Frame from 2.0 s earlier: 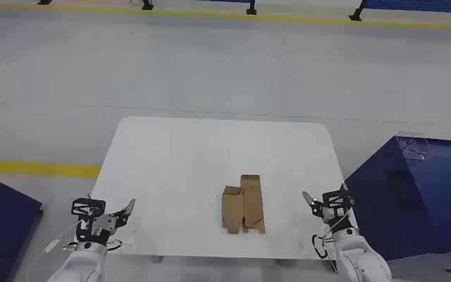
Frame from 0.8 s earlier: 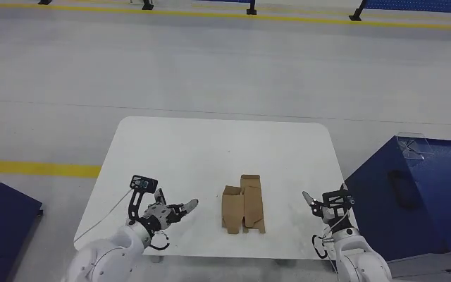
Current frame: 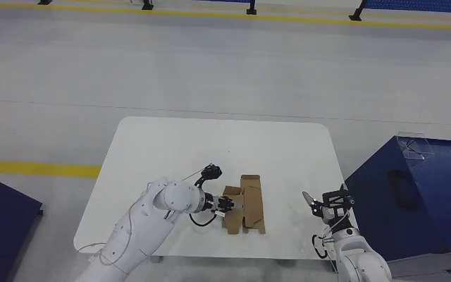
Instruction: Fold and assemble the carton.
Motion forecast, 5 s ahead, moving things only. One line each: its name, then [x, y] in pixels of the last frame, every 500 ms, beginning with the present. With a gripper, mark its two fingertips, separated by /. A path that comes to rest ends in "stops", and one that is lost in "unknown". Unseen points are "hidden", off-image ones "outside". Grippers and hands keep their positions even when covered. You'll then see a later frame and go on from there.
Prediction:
brown cardboard carton: [243, 205] [243, 205] [247, 206] [249, 205] [245, 192] [238, 180] [234, 185] [234, 185] [235, 187] [238, 194] [247, 190]
robot's left gripper: [219, 206]/[244, 206] [220, 205]/[238, 201] [226, 209]/[233, 206] [231, 214]/[237, 211] [231, 196]/[231, 196] [216, 189]/[216, 189] [214, 195]/[214, 195] [214, 195]/[214, 195] [216, 196]/[216, 196] [217, 202]/[217, 202] [226, 198]/[226, 198]
robot's right gripper: [301, 194]/[342, 186] [301, 194]/[342, 186] [301, 194]/[342, 186] [301, 194]/[342, 186] [301, 194]/[342, 186] [301, 194]/[342, 186] [301, 194]/[342, 186] [301, 194]/[342, 186] [299, 193]/[339, 186] [292, 188]/[296, 192] [263, 188]/[262, 192]

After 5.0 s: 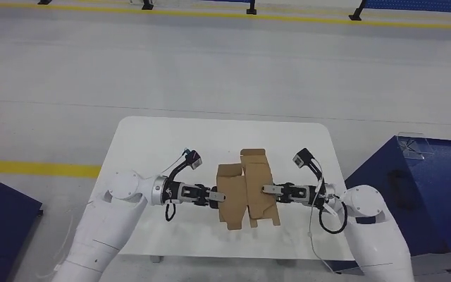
brown cardboard carton: [247, 190] [256, 188] [263, 186] [262, 162] [245, 176] [307, 175] [321, 176] [329, 178] [291, 169] [294, 157] [338, 124]
robot's left gripper: [226, 198]/[226, 198] [217, 191]/[215, 185] [197, 189]/[192, 175] stops
robot's right gripper: [263, 188]/[262, 192] [272, 186]/[272, 186] [278, 184]/[278, 184] [285, 170]/[285, 170] [270, 185]/[269, 185] [316, 178]/[315, 179] [291, 203]/[292, 204] [326, 186]/[325, 186] [308, 173]/[307, 173] [310, 165]/[309, 165] [373, 137]/[372, 136]

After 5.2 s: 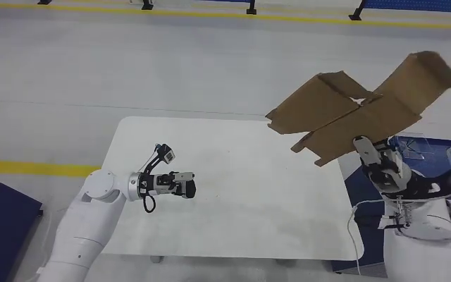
brown cardboard carton: [356, 111] [370, 108] [377, 107] [320, 143] [307, 150] [327, 150] [323, 144] [284, 137] [281, 133] [297, 130] [248, 171]
robot's left gripper: [197, 189]/[192, 175] [197, 189]/[192, 175] [197, 189]/[192, 175] [197, 189]/[192, 175] [197, 189]/[192, 175] [197, 189]/[192, 175] [197, 189]/[192, 175] [197, 189]/[192, 175] [197, 189]/[192, 175] [197, 189]/[192, 175] [192, 179]/[183, 162]
robot's right gripper: [356, 138]/[356, 137] [370, 137]/[370, 136] [378, 130]/[379, 129] [334, 153]/[334, 153] [316, 169]/[317, 169] [376, 143]/[377, 142] [315, 169]/[315, 168] [311, 154]/[311, 154] [315, 159]/[314, 159] [306, 146]/[305, 146] [267, 177]/[267, 177]

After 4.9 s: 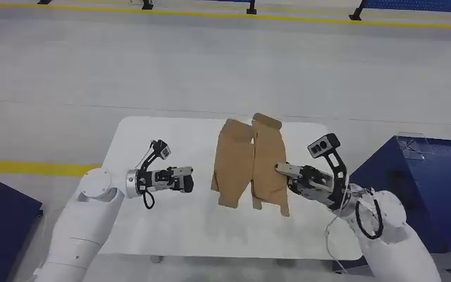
brown cardboard carton: [251, 166] [235, 192] [228, 195] [223, 195] [225, 211] [227, 203] [229, 195] [231, 187] [228, 185] [230, 180] [232, 177]
robot's left gripper: [195, 183]/[190, 169] [201, 193]/[200, 178] [212, 195]/[211, 191] [208, 192]/[208, 191] [210, 205]/[210, 205] [212, 213]/[212, 213] [206, 209]/[200, 206] [189, 172]/[199, 198] [202, 173]/[216, 218] [212, 187]/[217, 238] [222, 184]/[226, 232]
robot's right gripper: [275, 166]/[274, 166] [252, 190]/[252, 190] [246, 194]/[246, 194] [250, 186]/[249, 193] [258, 171]/[252, 181] [252, 173]/[248, 181] [250, 178]/[249, 178] [251, 164]/[251, 164] [248, 163]/[248, 163] [246, 150]/[246, 150] [235, 155]/[235, 156]

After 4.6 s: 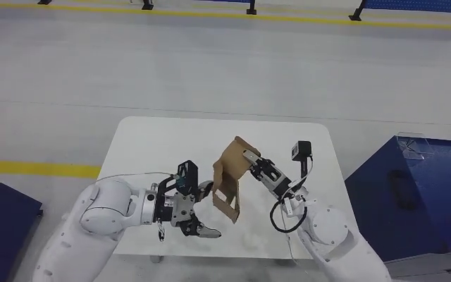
brown cardboard carton: [230, 179] [232, 176] [234, 172] [236, 159] [236, 150] [229, 154] [224, 154] stops
robot's left gripper: [215, 188]/[219, 240] [221, 183]/[226, 231] [215, 175]/[223, 223] [209, 168]/[219, 215] [189, 147]/[215, 192] [193, 145]/[222, 187] [186, 137]/[218, 183] [183, 139]/[215, 184] [185, 139]/[216, 184] [191, 144]/[221, 188] [187, 141]/[219, 185]
robot's right gripper: [243, 151]/[243, 151] [235, 155]/[235, 156] [254, 139]/[254, 140] [258, 135]/[258, 136] [261, 131]/[261, 131] [251, 139]/[250, 140] [247, 143]/[247, 143] [248, 141]/[247, 142] [243, 149]/[243, 149] stops

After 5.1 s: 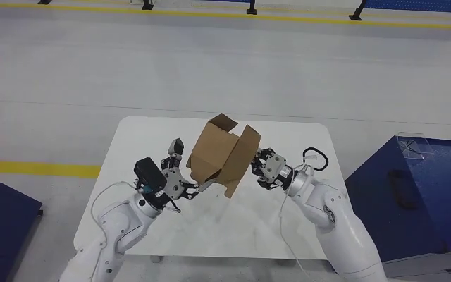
brown cardboard carton: [223, 155] [258, 149] [293, 143] [280, 151] [267, 159] [256, 166] [251, 171] [245, 174] [242, 171] [240, 170] [239, 168]
robot's left gripper: [183, 140]/[217, 182] [184, 139]/[220, 179] [181, 144]/[221, 192] [171, 142]/[213, 190] [158, 143]/[214, 185] [174, 146]/[229, 188] [186, 147]/[240, 188] [211, 155]/[233, 171] [222, 162]/[223, 163] [201, 137]/[201, 138] [226, 160]/[226, 160]
robot's right gripper: [243, 146]/[242, 147] [239, 147]/[239, 147] [261, 134]/[261, 134] [262, 132]/[261, 132] [259, 135]/[258, 135] [256, 139]/[256, 139] [250, 146]/[249, 146] [248, 147]/[247, 148] [265, 134]/[236, 169] [318, 114]/[278, 153] [324, 114]/[282, 157]

